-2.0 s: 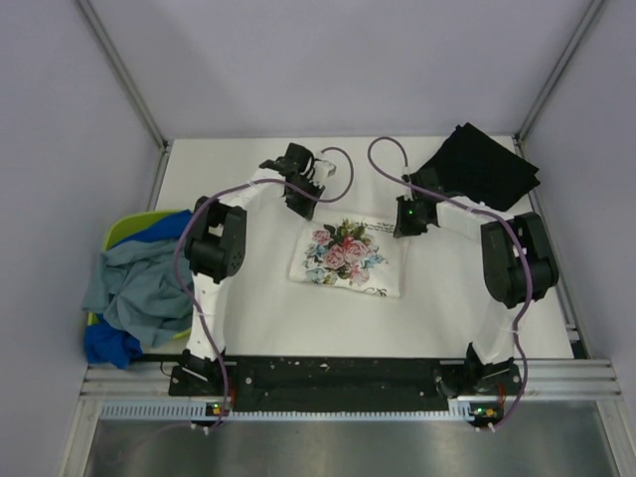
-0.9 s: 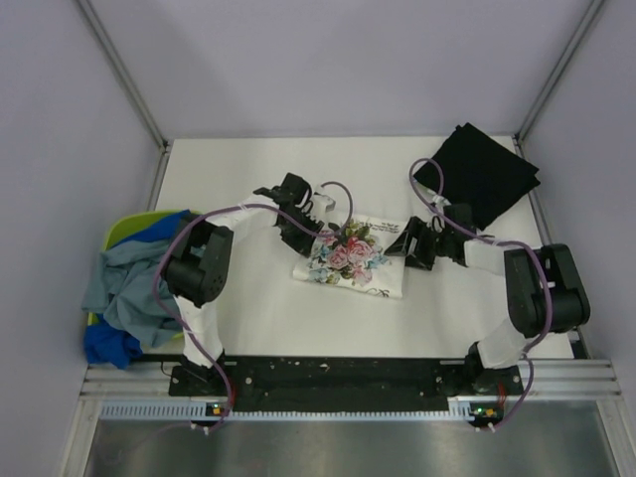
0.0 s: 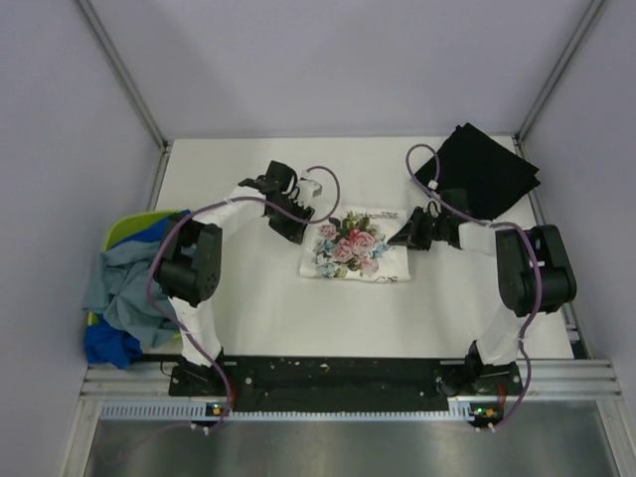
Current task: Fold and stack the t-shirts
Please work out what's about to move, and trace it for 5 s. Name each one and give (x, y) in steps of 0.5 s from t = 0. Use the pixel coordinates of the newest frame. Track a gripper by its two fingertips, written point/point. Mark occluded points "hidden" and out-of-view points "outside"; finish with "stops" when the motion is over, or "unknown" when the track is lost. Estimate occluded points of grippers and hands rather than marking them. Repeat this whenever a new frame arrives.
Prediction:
white floral t-shirt: (355, 244) (369, 217) (386, 185) (412, 159) (445, 153) (460, 161) (463, 171) (464, 171) (464, 171) (466, 171) (473, 171)
robot's left gripper: (291, 235)/(301, 242) (281, 217)/(292, 224) stops
robot's right gripper: (390, 242)/(391, 242) (398, 200)/(399, 200) (408, 170)/(409, 170) (438, 136)/(439, 136) (473, 129)/(474, 129) (497, 167)/(498, 168) (500, 187)/(509, 197) (527, 181)/(537, 193) (518, 180)/(524, 192) (516, 185)/(517, 186) (534, 170)/(534, 171)

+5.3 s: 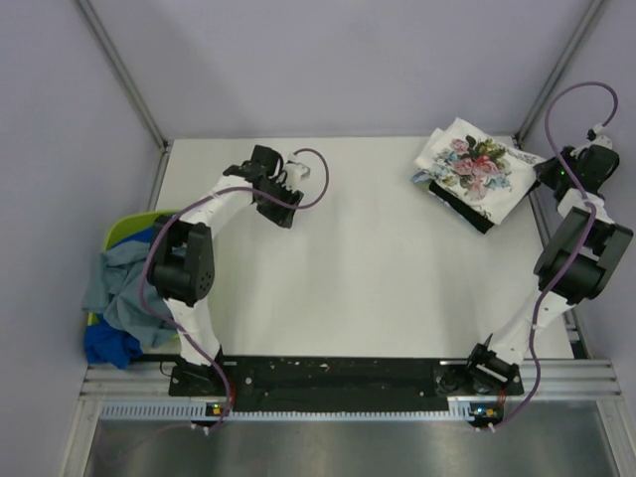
robot's left gripper: (279, 219)/(290, 226) (278, 219)/(289, 227) (279, 220)/(290, 227) (279, 220)/(290, 227) (280, 220)/(290, 228) (280, 220)/(290, 228) (280, 221)/(290, 229) (278, 221)/(288, 229) (249, 226)/(274, 242) (227, 233)/(257, 241) (225, 225)/(256, 232)
robot's right gripper: (537, 167)/(538, 168) (534, 169)/(545, 176) (495, 142)/(497, 143) (427, 181)/(427, 181) (421, 175)/(422, 175) (429, 189)/(430, 189) (489, 218)/(489, 219) (499, 224)/(504, 228) (482, 224)/(514, 242) (474, 246)/(507, 261) (476, 239)/(509, 254)

